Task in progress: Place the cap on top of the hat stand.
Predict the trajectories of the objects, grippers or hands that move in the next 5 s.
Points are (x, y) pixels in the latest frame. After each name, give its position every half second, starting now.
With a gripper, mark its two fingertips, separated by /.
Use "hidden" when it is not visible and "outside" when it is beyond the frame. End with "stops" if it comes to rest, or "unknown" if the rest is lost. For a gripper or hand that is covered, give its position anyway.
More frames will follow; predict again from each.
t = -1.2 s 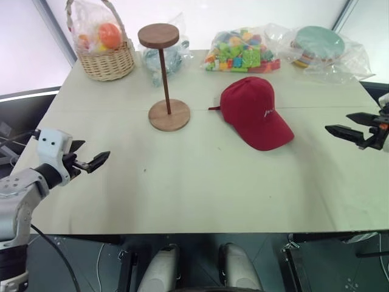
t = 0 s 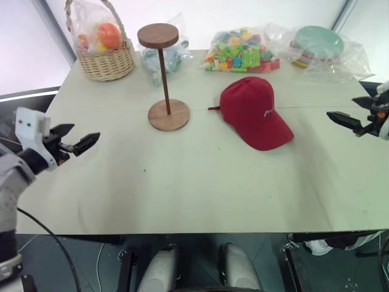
red baseball cap: (252, 112) (252, 112) (252, 112) (251, 111) (250, 108) (249, 104) (217, 45) (170, 3) (143, 30) (150, 59) (151, 67)
left gripper: (75, 125)/(100, 133) (117, 120)/(128, 139) (140, 130)/(150, 148) (143, 132)/(155, 149) (137, 131)/(151, 148) (132, 130)/(147, 146) (110, 117)/(127, 132) (94, 107)/(113, 122) (91, 111)/(111, 126) (94, 111)/(114, 125) (95, 111)/(115, 126)
right gripper: (351, 99)/(326, 113) (340, 95)/(319, 119) (316, 115)/(309, 141) (287, 128)/(288, 147) (276, 126)/(278, 137) (265, 123)/(267, 128) (233, 55)/(234, 58) (186, 7)/(188, 8) (159, 53)/(161, 59) (160, 78)/(162, 95) (153, 77)/(153, 115)

